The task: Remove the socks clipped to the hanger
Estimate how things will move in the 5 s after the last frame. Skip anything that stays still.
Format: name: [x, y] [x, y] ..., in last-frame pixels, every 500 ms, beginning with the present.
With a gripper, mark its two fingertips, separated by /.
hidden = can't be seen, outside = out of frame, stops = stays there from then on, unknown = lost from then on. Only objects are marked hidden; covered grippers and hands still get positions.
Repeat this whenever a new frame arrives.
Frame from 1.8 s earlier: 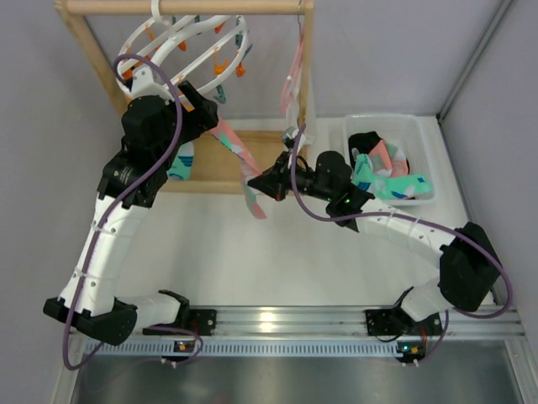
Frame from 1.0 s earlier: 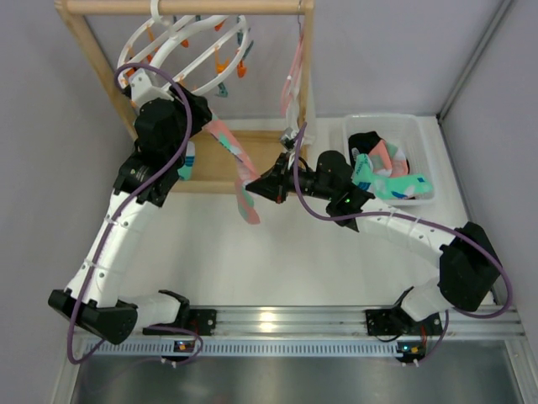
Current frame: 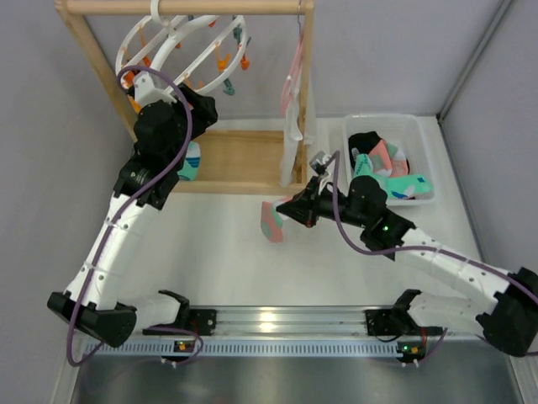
pink patterned sock: [274, 219] [340, 183] [372, 154] [378, 132] [373, 140] stops
robot's left gripper: [191, 112]/[211, 99] [183, 153]/[209, 141] [182, 199]/[209, 195] [177, 212]/[206, 210] [169, 213]/[199, 210] [124, 209]/[156, 196] [118, 212]/[150, 197] [145, 213]/[177, 203] [149, 221]/[180, 212] [152, 222]/[182, 214] [153, 223]/[183, 215]
robot's right gripper: [277, 206]/[277, 205] [345, 184]/[346, 183] [406, 104]/[407, 104] [375, 123]/[377, 124] [361, 135]/[374, 142] [377, 113]/[397, 123] [303, 191]/[318, 177] [227, 203]/[245, 187] [192, 184]/[209, 169] [188, 169]/[192, 165] [192, 179]/[192, 178]

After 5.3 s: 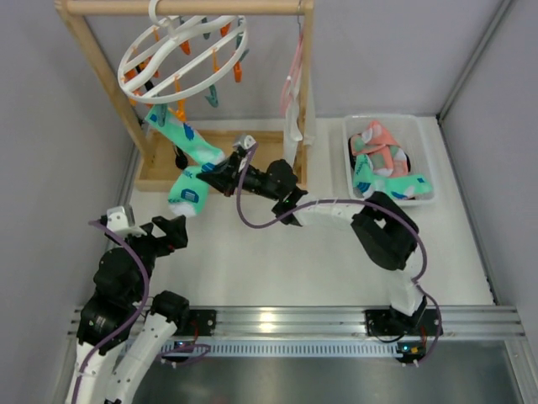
mint green patterned sock: [187, 162] [210, 166] [237, 161] [247, 162] [247, 163] [247, 164] [249, 168] [275, 205] [323, 199] [377, 175] [390, 153]
black sock with blue and white marks: [167, 126] [165, 130] hidden [157, 142] stops
robot's left gripper: [152, 223]/[183, 216] [147, 208]/[178, 202] [172, 148]/[204, 139] [181, 123]/[212, 112] [181, 107]/[204, 97] [192, 107]/[209, 101] [198, 102]/[205, 100] [196, 104]/[207, 99] [189, 134]/[210, 125] [174, 192]/[199, 186] [175, 210]/[201, 206]
robot's right gripper: [197, 175]/[197, 175] [231, 202]/[232, 202] [259, 192]/[259, 191] [267, 191]/[267, 191] [268, 192]/[268, 192] [268, 191]/[268, 190] [267, 193]/[267, 193] [274, 203]/[274, 202] [321, 186]/[321, 186] [383, 151]/[384, 152] [391, 113]/[391, 113]

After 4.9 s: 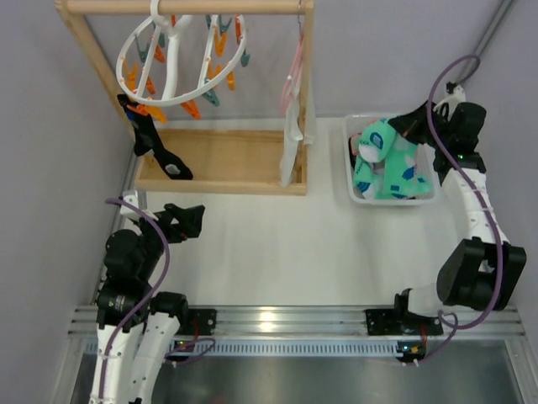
mint green patterned sock: [391, 155] [382, 143] [378, 138] stops
black sock with blue and white marks: [154, 143] [154, 143] [154, 143] [154, 143] [154, 143] [154, 143] [154, 143] [152, 142] [151, 138] [153, 135] [171, 141]
robot's left gripper: [176, 210]/[202, 206] [174, 210]/[200, 207] [170, 213]/[197, 210] [137, 213]/[169, 204] [127, 209]/[158, 193] [125, 209]/[155, 189] [155, 193]/[177, 173] [163, 179]/[184, 162] [167, 163]/[180, 155] [186, 152]/[186, 152] [213, 174]/[213, 174]
robot's right gripper: [390, 122]/[390, 122] [378, 131]/[378, 131] [379, 133]/[384, 136] [384, 103]/[404, 117] [340, 159]/[358, 155] [253, 223]/[268, 205] [273, 233]/[288, 213] [269, 247]/[280, 225] [264, 253]/[273, 230] [265, 253]/[273, 230] [283, 240]/[292, 217]

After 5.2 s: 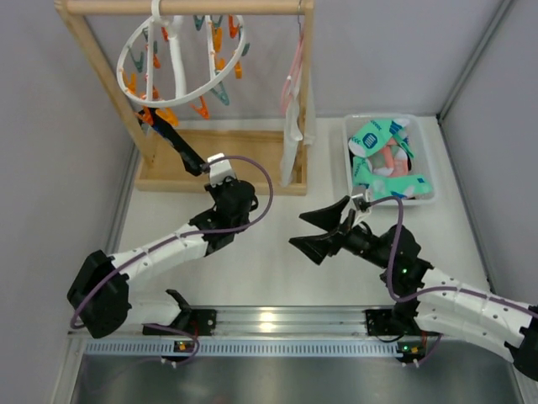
black sock with blue and white marks: [177, 143] [204, 143] [227, 143] [235, 145] hidden hidden hidden hidden hidden [250, 196] [258, 211]
round white clip hanger: [180, 59] [173, 60] stops
robot's left gripper: [223, 178]/[223, 178] [254, 179]/[254, 179] [270, 179]/[270, 179] [274, 179]/[274, 179] [278, 174]/[278, 174] [280, 174]/[280, 174] [279, 171]/[279, 171] [279, 171]/[279, 171] [273, 182]/[273, 182] [268, 191]/[268, 191] [256, 200]/[256, 200]
robot's right gripper: [290, 237]/[300, 214] [289, 201]/[307, 178] [246, 156]/[274, 136] [212, 134]/[240, 113] [206, 125]/[228, 107] [204, 102]/[228, 87] [206, 100]/[227, 86] [216, 85]/[222, 82] [206, 98]/[212, 94] [199, 103]/[211, 95] [203, 119]/[236, 95]

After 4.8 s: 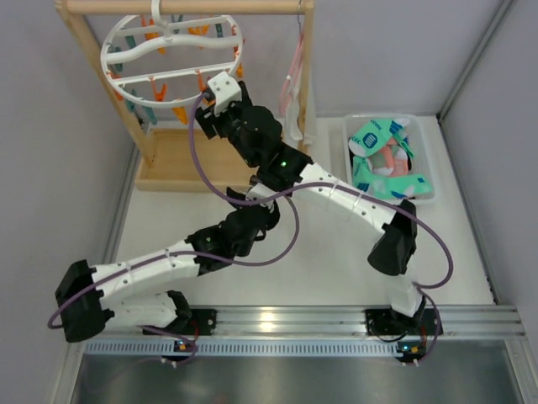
black sock with blue and white marks: [256, 208] [260, 216] [309, 217] [359, 217] [398, 162] [395, 155] [386, 165] [385, 165] stops
robot's left gripper: [261, 198]/[261, 198] [256, 209]/[256, 209] [285, 240]/[285, 240] [356, 216]/[356, 216] [411, 146]/[411, 146] [396, 153]/[396, 153] [385, 169]/[391, 172] [375, 160]/[400, 173] [314, 182]/[344, 194] [216, 191]/[248, 190] [149, 210]/[185, 204]
robot's right gripper: [198, 110]/[222, 94] [228, 134]/[261, 109] [320, 177]/[356, 165] [401, 187]/[440, 193] [472, 190]/[504, 208] [448, 192]/[484, 206] [438, 192]/[474, 204] [433, 192]/[469, 203] [385, 190]/[426, 192] [383, 187]/[419, 190] [397, 198]/[435, 200]

